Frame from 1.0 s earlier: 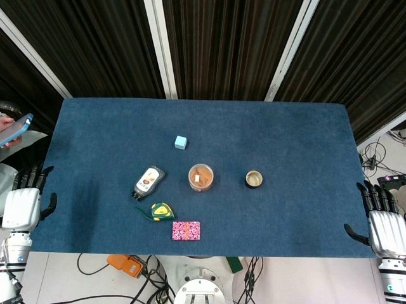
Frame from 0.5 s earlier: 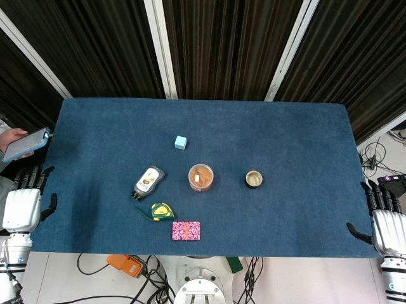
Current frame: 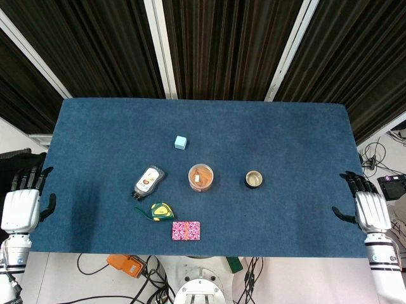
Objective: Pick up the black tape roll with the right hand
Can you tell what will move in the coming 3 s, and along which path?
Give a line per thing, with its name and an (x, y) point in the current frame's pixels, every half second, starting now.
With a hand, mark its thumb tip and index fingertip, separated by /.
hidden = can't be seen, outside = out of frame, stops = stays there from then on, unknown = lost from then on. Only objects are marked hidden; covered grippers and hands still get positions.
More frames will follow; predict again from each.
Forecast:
black tape roll: (254, 179) (254, 179) (254, 179) (253, 179) (252, 179) (253, 172) (270, 138)
right robot hand: (334, 208)/(340, 175) (285, 191)/(282, 160) (263, 191)/(256, 162) (256, 190)/(250, 164) (249, 189)/(246, 170) (248, 181)/(246, 163) (260, 147)/(263, 127)

